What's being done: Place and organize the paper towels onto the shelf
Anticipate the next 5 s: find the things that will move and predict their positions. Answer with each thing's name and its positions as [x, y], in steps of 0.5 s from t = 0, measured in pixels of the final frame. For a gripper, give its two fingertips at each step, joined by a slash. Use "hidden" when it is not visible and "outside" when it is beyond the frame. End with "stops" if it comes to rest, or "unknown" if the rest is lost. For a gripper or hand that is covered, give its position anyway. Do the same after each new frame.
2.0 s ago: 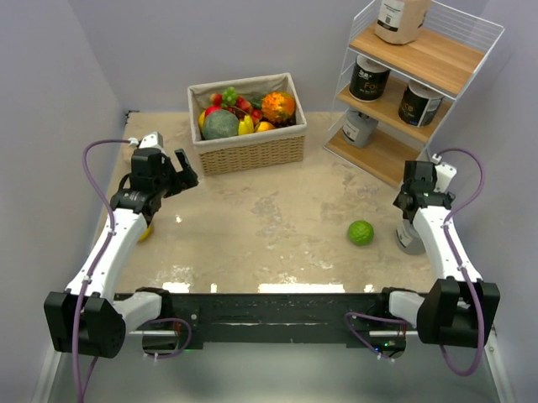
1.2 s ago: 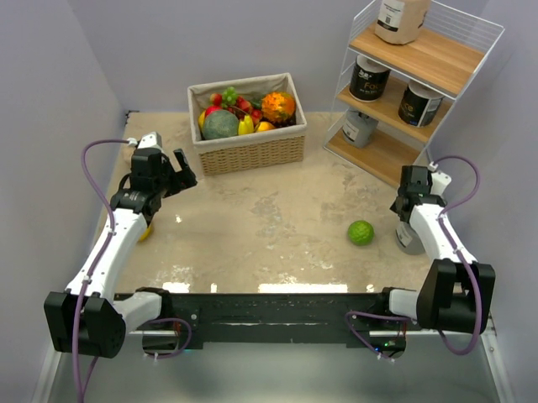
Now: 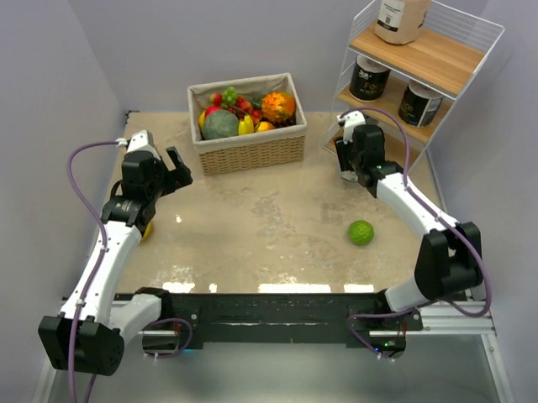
grey-wrapped paper towel roll: [355, 162] [364, 145] [369, 146] [384, 144] [389, 143] [387, 144] stops
robot's left gripper: [160, 181]/[188, 170] [159, 180]/[187, 170] [158, 180]/[187, 169] [158, 180]/[187, 169] [158, 180]/[187, 169] [157, 180]/[186, 169] [144, 184]/[173, 170] [118, 158]/[143, 138] [121, 167]/[140, 148] [120, 165]/[137, 147] [126, 165]/[138, 153]
robot's right gripper: [344, 157]/[357, 153] [347, 152]/[357, 143] [355, 154]/[363, 145] [369, 147]/[378, 138] [374, 144]/[385, 132] [360, 136]/[372, 123] [311, 161]/[331, 149] [300, 177]/[329, 164] [307, 192]/[336, 177] [303, 194]/[330, 179] [300, 195]/[327, 180]

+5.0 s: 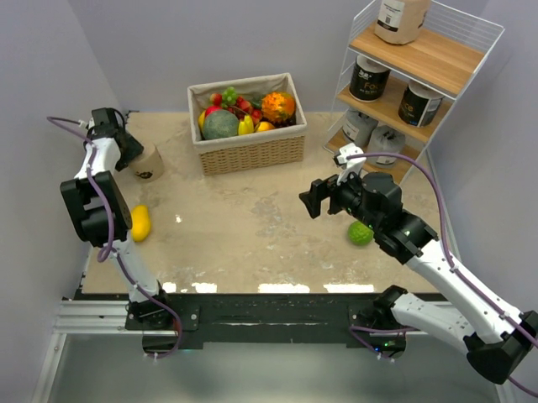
brown-wrapped paper towel roll: [145, 160] [146, 166] [190, 184] [233, 201] [264, 219] [269, 217] [269, 217] [269, 217] [270, 216] [285, 197] [332, 90]
robot's left gripper: [126, 165]/[139, 153] [128, 168]/[137, 160] [137, 164]/[149, 158] [218, 189]/[231, 190] [252, 206]/[267, 210] [249, 173]/[276, 179] [187, 165]/[219, 166] [165, 167]/[198, 164] [148, 165]/[182, 157] stops
robot's right gripper: [300, 195]/[327, 180] [300, 195]/[327, 182] [307, 199]/[336, 189] [317, 195]/[347, 190] [320, 196]/[350, 194] [310, 200]/[337, 198] [290, 205]/[312, 203] [251, 205]/[271, 200] [253, 217]/[268, 212] [267, 207]/[275, 201] [317, 89]/[330, 83]

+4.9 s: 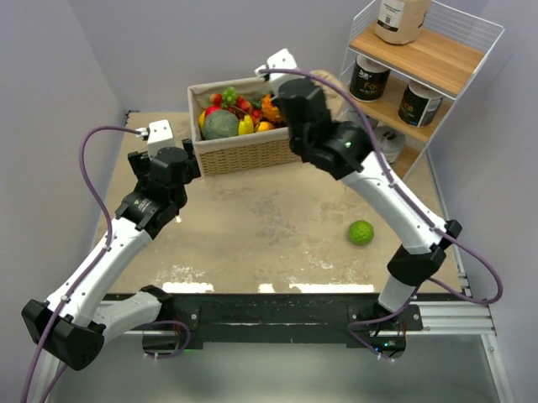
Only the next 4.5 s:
brown-wrapped paper towel roll: [323, 95] [403, 52] [440, 31] [439, 37] [440, 35] [445, 32] [458, 29] stops
robot's left gripper: [150, 167]/[185, 158] [153, 166]/[187, 158] [154, 166]/[189, 158] [155, 167]/[190, 159] [156, 167]/[190, 159] [156, 167]/[190, 159] [155, 167]/[190, 159] [159, 165]/[193, 159] [180, 159]/[214, 163] [205, 173]/[234, 185]
robot's right gripper: [301, 101]/[313, 95] [383, 42]/[399, 36] [408, 37]/[423, 31] [410, 42]/[424, 36] [411, 42]/[432, 33] [408, 33]/[441, 20] [407, 28]/[449, 12] [345, 52]/[383, 36] [304, 141]/[338, 136] [302, 185]/[330, 185]

